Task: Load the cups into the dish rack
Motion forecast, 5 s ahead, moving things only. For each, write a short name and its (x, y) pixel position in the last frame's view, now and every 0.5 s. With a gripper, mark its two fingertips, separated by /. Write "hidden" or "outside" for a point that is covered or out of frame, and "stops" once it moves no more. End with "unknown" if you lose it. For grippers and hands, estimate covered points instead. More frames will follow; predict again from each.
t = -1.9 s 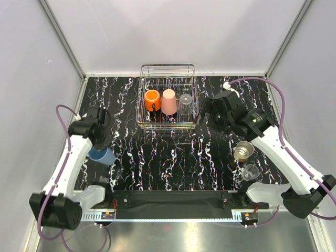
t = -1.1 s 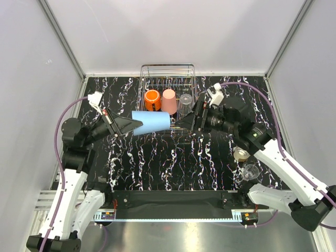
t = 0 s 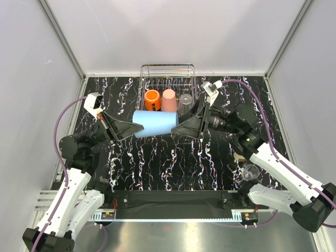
blue plastic cup: (155, 123) (158, 125) (156, 124) (161, 112) (167, 106) (176, 109) (180, 112) (184, 114) (186, 116) stops
robot's left gripper: (143, 125)/(143, 125) (147, 127)/(147, 127) (151, 126)/(150, 127) (120, 120)/(133, 117) (118, 125)/(135, 122) (120, 127)/(137, 125) (119, 126)/(136, 124) (118, 126)/(135, 123) stops
robot's right gripper: (172, 129)/(171, 123) (167, 129)/(166, 125) (165, 126)/(168, 124) (165, 111)/(176, 112) (165, 103)/(178, 104) (173, 105)/(187, 107) (176, 109)/(190, 111) (179, 114)/(192, 115) (180, 115)/(196, 117) (185, 113)/(202, 115) (219, 118)/(234, 125)

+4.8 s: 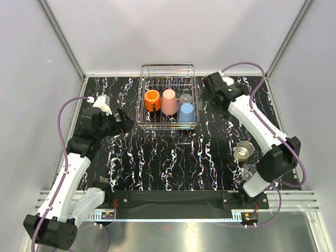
cream and brown metal cup: (243, 151) (243, 151) (244, 152) (244, 152) (229, 136) (196, 124) (180, 126) (171, 132) (169, 134) (167, 133) (166, 132)
robot's left gripper: (117, 125)/(133, 122) (117, 125)/(133, 122) (117, 124)/(133, 121) (118, 125)/(134, 122) (118, 126)/(134, 123) (121, 126)/(136, 123) (142, 123)/(149, 128) (158, 131)/(161, 144) (156, 128)/(161, 141) (159, 129)/(164, 142) (160, 130)/(164, 138)
robot's right gripper: (204, 111)/(222, 116) (230, 128)/(239, 134) (237, 141)/(244, 148) (240, 145)/(240, 145) (229, 129)/(229, 129) (199, 116)/(199, 116) (183, 122)/(183, 122) (175, 129)/(175, 129) (175, 131)/(175, 131) (172, 132)/(172, 132) (171, 130)/(171, 130)

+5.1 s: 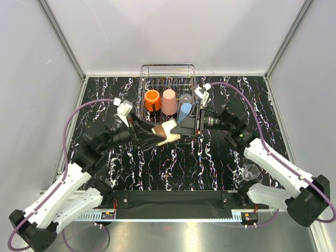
cream and brown metal cup: (166, 132) (167, 118) (166, 110) (164, 109) (161, 114) (161, 117) stops
robot's left gripper: (160, 129)/(165, 137) (155, 114)/(166, 115) (159, 111)/(171, 107) (157, 110)/(168, 103) (154, 116)/(165, 109) (154, 120)/(165, 112) (155, 121)/(165, 114) (153, 122)/(166, 112) (148, 115)/(162, 105) (144, 110)/(159, 101) (146, 112)/(159, 102)
robot's right gripper: (171, 131)/(171, 130) (185, 116)/(200, 123) (207, 122)/(225, 130) (207, 123)/(226, 131) (207, 123)/(225, 131) (206, 123)/(225, 130) (206, 124)/(225, 131) (206, 124)/(225, 131) (220, 126)/(238, 134) (245, 137)/(260, 151) (246, 149)/(258, 165)

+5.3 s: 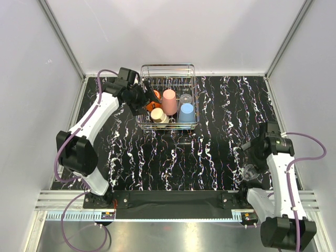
cream and brown metal cup: (160, 118) (154, 118) stops
clear glass tumbler: (250, 173) (250, 173) (250, 173) (250, 170) (245, 160) (218, 132) (202, 120) (198, 119) (198, 118) (198, 118) (183, 100)
robot's left gripper: (147, 112)/(160, 103) (149, 111)/(161, 101) (148, 111)/(159, 101) (148, 111)/(159, 101) (149, 110)/(160, 100) (164, 108)/(174, 100) (183, 105)/(186, 104) (192, 110)/(189, 112) (193, 117)/(193, 119) (194, 118)/(194, 119) (184, 100)/(190, 101)
robot's right gripper: (244, 153)/(253, 168) (244, 157)/(252, 169) (245, 159)/(251, 168) (245, 161)/(249, 166) (244, 159)/(244, 159) (214, 123)/(214, 123) (201, 118)/(201, 118) (201, 118)/(201, 118) (202, 116)/(202, 116) (201, 117)/(202, 117) (213, 118)/(228, 126)

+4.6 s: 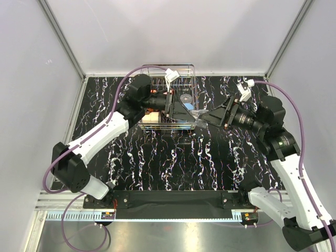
clear glass tumbler: (198, 118) (178, 93) (158, 81) (139, 97) (128, 113) (125, 132) (124, 140) (129, 129) (141, 121) (160, 113) (165, 114)
robot's left gripper: (194, 117)/(195, 118) (175, 93)/(183, 93) (155, 77)/(162, 73) (137, 103)/(146, 100) (123, 116)/(133, 114) (119, 135)/(129, 133) (118, 143)/(128, 140) (121, 132)/(130, 129) (138, 121)/(147, 117) (158, 113)/(167, 108) (162, 117)/(170, 111)
robot's right gripper: (200, 116)/(205, 119) (216, 125)/(233, 132) (216, 135)/(232, 143) (205, 129)/(221, 135) (165, 109)/(178, 111) (156, 110)/(169, 112) (152, 112)/(163, 113) (154, 118)/(163, 119) (173, 101)/(187, 103) (205, 110)/(220, 114) (213, 113)/(228, 118)

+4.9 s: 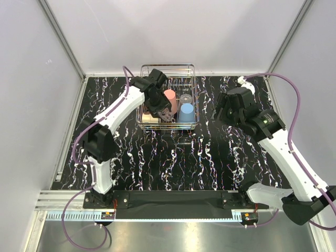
clear glass tumbler: (165, 113) (168, 115) (170, 116) stops
robot's left gripper: (162, 117)/(169, 111) (167, 120)/(175, 115) (167, 121)/(175, 116) (165, 123)/(177, 115) (152, 109)/(165, 100) (123, 106)/(137, 100) (122, 118)/(135, 113) stops
robot's right gripper: (212, 113)/(228, 118) (215, 116)/(230, 121) (216, 118)/(231, 123) (216, 119)/(231, 123) (198, 114)/(214, 117) (167, 109)/(177, 110) (160, 113)/(167, 113) (172, 113)/(173, 113) (174, 113)/(174, 113) (172, 113)/(172, 113) (170, 113)/(174, 113)

